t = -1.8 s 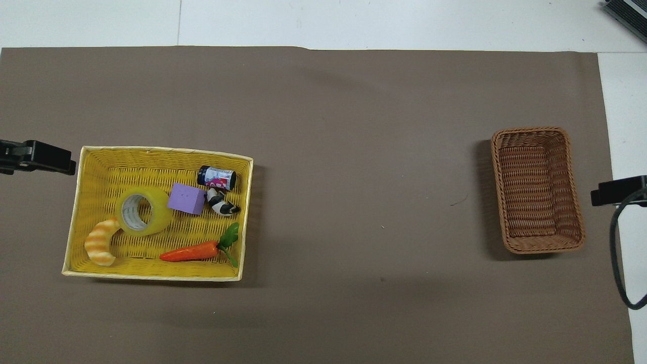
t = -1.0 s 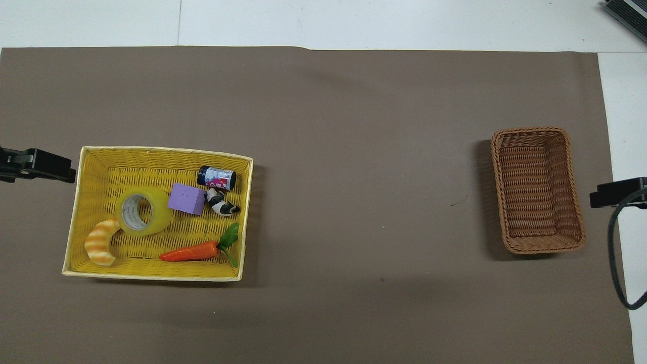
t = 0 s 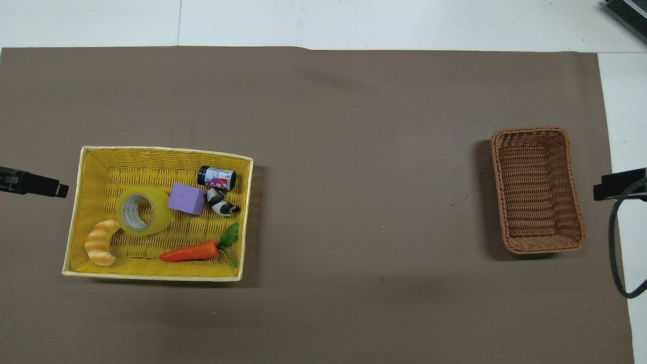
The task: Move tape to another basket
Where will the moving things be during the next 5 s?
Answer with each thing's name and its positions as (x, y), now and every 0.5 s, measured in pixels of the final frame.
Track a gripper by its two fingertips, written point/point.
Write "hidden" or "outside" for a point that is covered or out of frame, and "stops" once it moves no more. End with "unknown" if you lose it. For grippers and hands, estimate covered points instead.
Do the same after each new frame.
yellow tape roll: (145, 210) (145, 210) (145, 210) (143, 210) (132, 204) (101, 190) (88, 180) (125, 174) (205, 176) (277, 176) (331, 175)
robot's left gripper: (61, 190)/(16, 184) (88, 196)/(54, 190) (121, 207)/(91, 200) (135, 210)/(125, 207) (121, 200)/(114, 199) (88, 191)/(79, 191) (56, 183)/(44, 184) (108, 180)/(95, 181) (191, 179)/(180, 180) (279, 179)/(269, 181) (318, 180)/(308, 182)
robot's right gripper: outside/(599, 193) outside/(598, 193) outside/(597, 189) outside/(597, 184) outside/(597, 178) outside/(596, 177) outside/(594, 178) (585, 178)/(535, 174) (503, 179)/(460, 177) (420, 182)/(383, 173) (393, 182)/(361, 167)

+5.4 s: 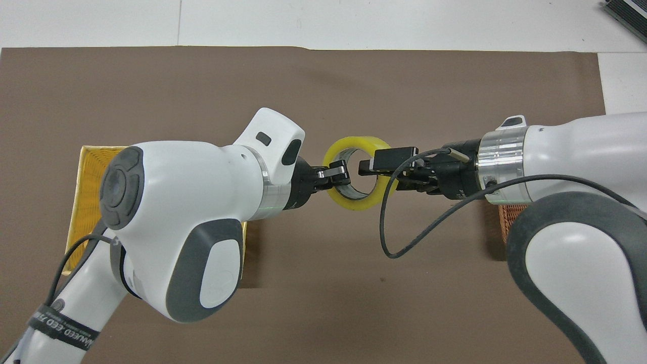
yellow tape roll: (360, 173) (379, 170) (383, 166) (381, 167) (377, 169) (375, 170) (384, 176) (410, 189) (442, 202) (513, 190) (543, 181)
robot's left gripper: (345, 176)/(336, 179) (364, 173)/(354, 176) (364, 163)/(336, 173) (348, 167)/(305, 184) (348, 168)/(304, 185) (348, 168)/(304, 185) (351, 171)/(307, 187) (352, 156)/(309, 178) (271, 150)/(231, 172) (156, 154)/(109, 164) (80, 169)/(23, 172)
robot's right gripper: (394, 183)/(361, 169) (388, 179)/(372, 173) (392, 174)/(387, 172) (383, 175)/(383, 175) (383, 175)/(383, 175) (383, 175)/(383, 175) (379, 178)/(379, 178) (453, 200)/(453, 200) (448, 205)/(448, 205) (521, 194)/(521, 194) (547, 181)/(547, 181)

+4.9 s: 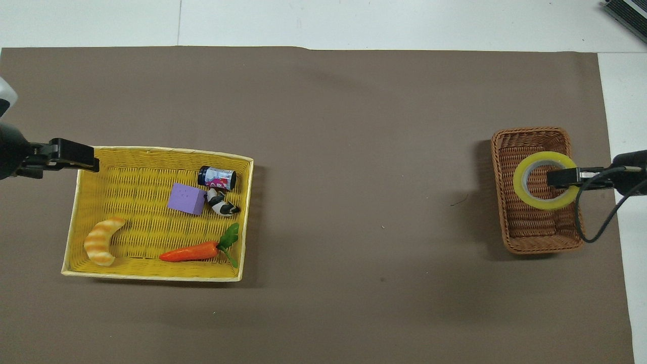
yellow tape roll: (547, 181) (534, 182) (536, 189) stops
robot's left gripper: (94, 164)/(40, 171) (78, 173)/(21, 170) stops
robot's right gripper: (549, 183)/(549, 183) (537, 183)/(537, 183) (540, 191)/(540, 191) (541, 192)/(531, 192) (564, 174)/(538, 174) (575, 143)/(541, 145) (545, 147)/(506, 142) (521, 166)/(478, 153) (619, 190)/(565, 176) (643, 194)/(584, 185) outside/(600, 203)

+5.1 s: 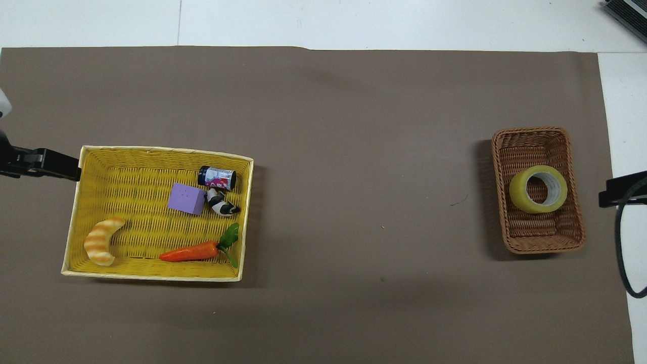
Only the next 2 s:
robot's right gripper: outside/(604, 197) outside/(601, 191) outside/(597, 189) outside/(597, 180) outside/(597, 180)

